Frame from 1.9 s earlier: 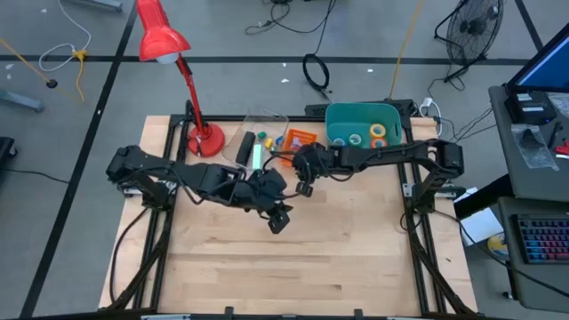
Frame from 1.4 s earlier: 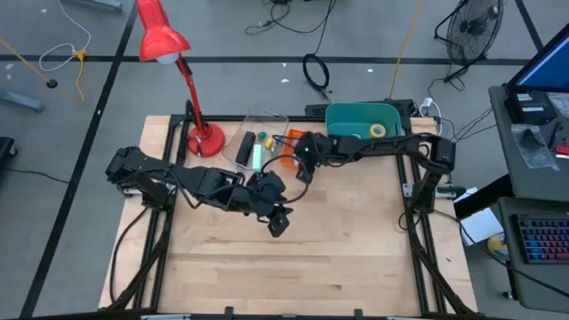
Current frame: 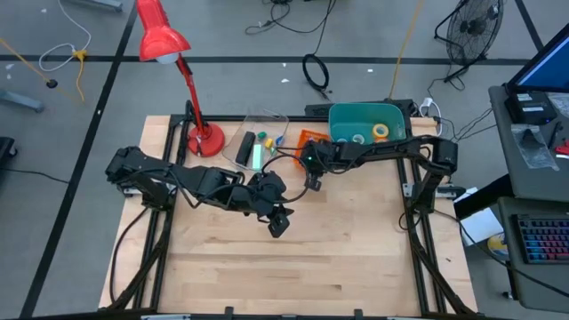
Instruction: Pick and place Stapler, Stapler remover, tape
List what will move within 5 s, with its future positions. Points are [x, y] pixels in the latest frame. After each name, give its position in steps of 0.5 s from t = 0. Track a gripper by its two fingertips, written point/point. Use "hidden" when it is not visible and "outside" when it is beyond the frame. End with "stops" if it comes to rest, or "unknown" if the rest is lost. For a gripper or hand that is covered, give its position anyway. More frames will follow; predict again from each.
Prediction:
orange basket: [312, 148] [315, 142] [317, 138] [316, 139] [316, 138] stops
robot's left gripper: [288, 201]/[294, 211] [288, 202]/[293, 212] [288, 199]/[294, 209] [288, 197]/[294, 206] [289, 194]/[296, 203] [291, 193]/[297, 201] [291, 192]/[297, 201] [291, 192]/[297, 201] [283, 186]/[290, 195] [243, 162]/[250, 171] [208, 157]/[209, 157]
robot's right gripper: [309, 166]/[309, 166] [313, 158]/[313, 158] [314, 155]/[314, 155] [319, 158]/[319, 158] [319, 155]/[319, 155] [320, 149]/[320, 149] [319, 153]/[319, 149] [309, 145]/[311, 136] [322, 150]/[325, 142] [351, 171]/[354, 164] [350, 182]/[353, 175]

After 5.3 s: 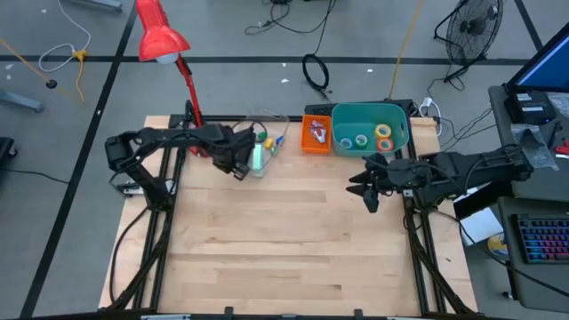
clear plastic container: [257, 142] [271, 144] [276, 143] [279, 142] stops
robot's left gripper: [226, 168]/[226, 168] [255, 168]/[255, 168] [273, 173]/[273, 173] [287, 168]/[287, 168] [298, 169]/[298, 169] [273, 156]/[273, 156] [249, 148]/[249, 148] [253, 136]/[253, 136] [261, 128]/[261, 128] [254, 111]/[254, 111] [288, 164]/[288, 164]

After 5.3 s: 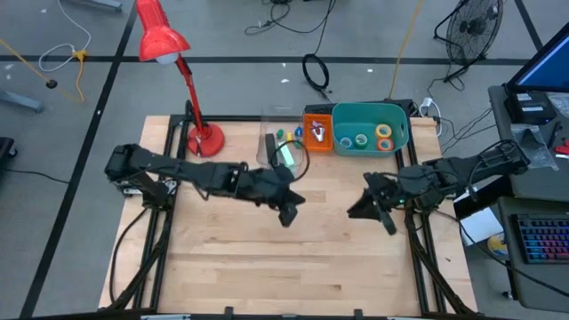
robot's left gripper: [305, 198]/[305, 198] [322, 183]/[322, 183] [323, 176]/[323, 176] [323, 175]/[323, 175] [300, 181]/[300, 181] [265, 176]/[265, 176] [241, 169]/[241, 169] [233, 162]/[233, 162] [231, 164]/[231, 164] [235, 176]/[235, 176] [230, 179]/[230, 179]
robot's right gripper: [347, 214]/[346, 210] [377, 201]/[377, 201] [380, 206]/[380, 206] [369, 208]/[369, 208] [359, 212]/[359, 212] [359, 212]/[359, 212] [358, 209]/[358, 209] stops

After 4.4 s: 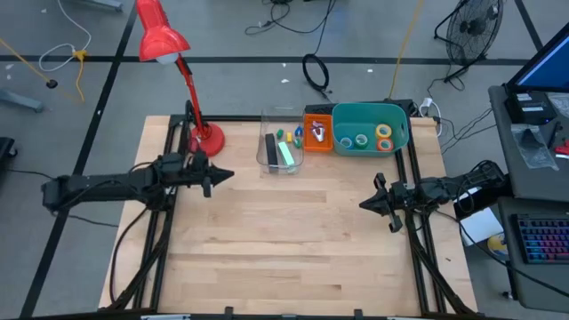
robot's left gripper: [235, 173]/[235, 173] [231, 176]/[231, 176] [228, 183]/[228, 183] [227, 178]/[227, 178] stops
robot's right gripper: [358, 208]/[358, 207] [358, 208]/[358, 208] [358, 208]/[358, 208] [357, 209]/[357, 209] [352, 204]/[352, 204] [354, 190]/[354, 190] stops

